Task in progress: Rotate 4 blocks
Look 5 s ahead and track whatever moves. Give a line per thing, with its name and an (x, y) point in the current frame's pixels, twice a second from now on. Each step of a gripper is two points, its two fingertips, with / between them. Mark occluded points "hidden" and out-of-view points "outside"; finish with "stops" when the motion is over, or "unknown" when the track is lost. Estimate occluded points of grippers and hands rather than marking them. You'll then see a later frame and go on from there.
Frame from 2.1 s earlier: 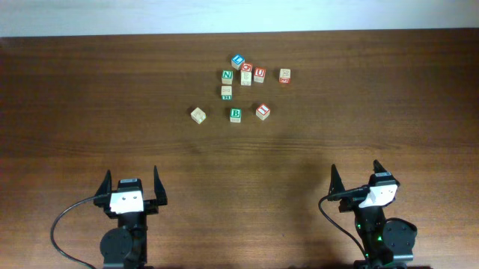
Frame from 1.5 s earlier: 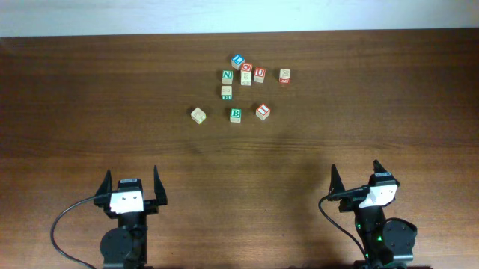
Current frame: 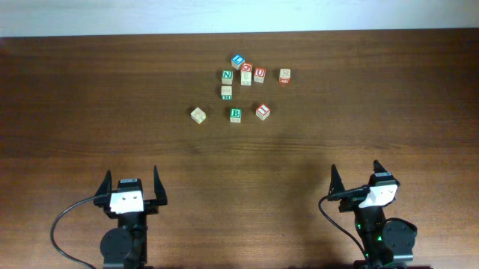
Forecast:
plain-topped wooden block: (198, 115) (198, 115) (198, 115) (198, 115) (198, 115) (200, 119) (213, 134) (224, 146) stops
green B block: (235, 115) (235, 115) (235, 115) (235, 115) (235, 115) (235, 115) (235, 115) (235, 115) (235, 115) (236, 117) (238, 129)
robot's left gripper: (111, 172)/(153, 167) (111, 172)/(153, 167) (90, 151)/(141, 149) (122, 72)/(165, 77) (178, 100)/(201, 104) (195, 118)/(202, 121) (223, 144)/(231, 144) (179, 101)/(205, 100) (126, 83)/(164, 76) stops
robot's right gripper: (335, 165)/(373, 161) (334, 164)/(373, 159) (328, 131)/(369, 113) (296, 76)/(325, 69) (261, 98)/(290, 95) (267, 98)/(297, 96) (267, 99)/(297, 96) (266, 92)/(294, 94) (229, 109)/(250, 111) (231, 110)/(244, 112) (237, 118)/(245, 118)

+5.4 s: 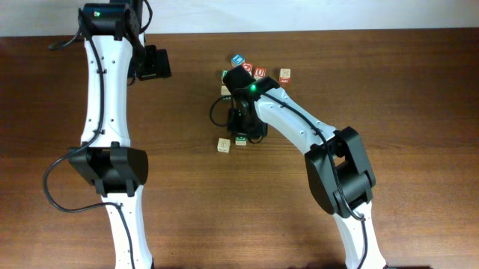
green B block: (240, 138) (237, 146) stops
red I block: hidden hidden hidden (263, 112) (263, 113) (262, 119) (253, 135) (250, 145) stops
robot's right gripper: (237, 136)/(245, 137) (232, 142)/(241, 144) (226, 116)/(244, 117) (250, 110)/(265, 101) (257, 114)/(267, 107) (261, 120)/(266, 119) (246, 140)/(250, 140) (247, 143)/(255, 142) (240, 134)/(252, 134) (215, 80)/(235, 78) (223, 90)/(232, 89)

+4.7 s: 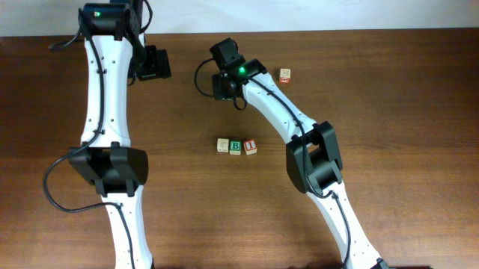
wooden block with green side: (226, 93) (237, 102) (268, 130) (272, 132) (272, 132) (272, 133) (269, 140) (258, 146) stops
robot's left gripper: (126, 84)/(164, 77) (126, 84)/(164, 77) (126, 84)/(164, 77) (126, 84)/(164, 77) (126, 84)/(164, 77) (126, 84)/(164, 77) (126, 84)/(164, 77) (126, 84)/(164, 77) (126, 84)/(164, 77) (126, 84)/(164, 77) (142, 83)/(171, 77)
robot's right gripper: (218, 89)/(233, 88) (228, 98)/(237, 97) (266, 130)/(278, 129) (263, 135)/(275, 133) (265, 128)/(275, 125) (267, 132)/(277, 130) (268, 139)/(274, 138) (255, 145)/(263, 144) (249, 148)/(263, 146) (269, 94)/(286, 94) (321, 121)/(343, 118)

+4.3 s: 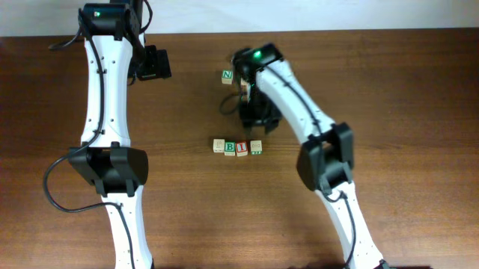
robot's left gripper: (126, 84)/(164, 77) (131, 84)/(168, 76) (127, 68)/(157, 61) (149, 127)/(173, 119) (154, 131)/(181, 125) (152, 132)/(185, 125) (151, 132)/(186, 125) (152, 133)/(188, 126) (153, 133)/(189, 126) (153, 133)/(189, 126) (124, 136)/(159, 123)
robot's right gripper: (250, 131)/(265, 130) (317, 93)/(339, 91) (298, 126)/(317, 126) (281, 131)/(295, 131) (269, 142)/(279, 142) (257, 147)/(267, 146) (265, 145)/(270, 145) (265, 153)/(270, 153) (258, 154)/(263, 154) (261, 154)/(268, 154) (218, 114)/(224, 113)

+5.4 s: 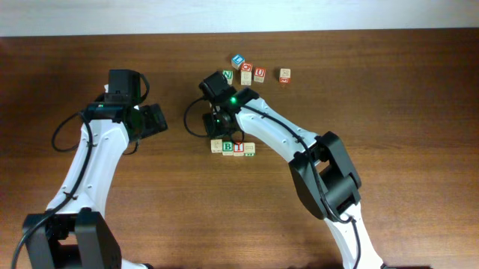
robot's left gripper: (121, 137)/(156, 123) (121, 139)/(156, 126) (121, 141)/(156, 127) (121, 141)/(156, 128) (124, 143)/(159, 130) (155, 140)/(181, 132) (178, 142)/(184, 141) (189, 142)/(189, 142) (198, 145)/(198, 145) (202, 145)/(202, 145) (206, 144)/(206, 144)
robot's right gripper: (215, 130)/(216, 130) (214, 135)/(214, 135) (215, 137)/(215, 137) (216, 138)/(216, 138) (229, 95)/(230, 95) (267, 95)/(267, 95) (287, 130)/(287, 130) (275, 137)/(276, 137) (265, 142)/(265, 142) (264, 143)/(264, 143) (262, 146)/(262, 146)

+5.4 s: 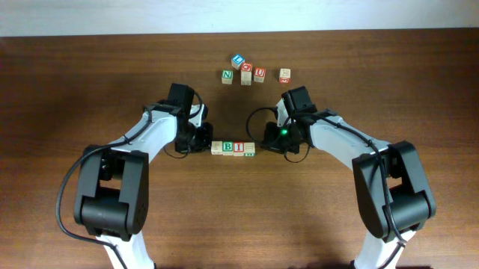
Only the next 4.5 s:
green B block: (228, 149) (228, 149) (229, 149) (230, 149) (231, 149) (231, 149) (228, 149) (223, 146) (219, 145) (215, 143)
red I block: (239, 149) (239, 149) (240, 149) (241, 150) (242, 150) (242, 150) (239, 150) (235, 147) (229, 143) (225, 141)
wooden block with green side: (249, 149) (250, 149) (251, 150) (252, 151) (253, 151) (253, 151) (251, 151) (246, 147) (240, 142) (235, 139)
robot's right gripper: (262, 146)/(262, 146) (262, 146)/(262, 146) (262, 146)/(262, 146) (260, 147)/(260, 147) (260, 151)/(260, 151) (260, 152)/(260, 152) (257, 153)/(257, 153) (252, 147)/(252, 147) (247, 143)/(247, 143) (240, 139)/(240, 139)

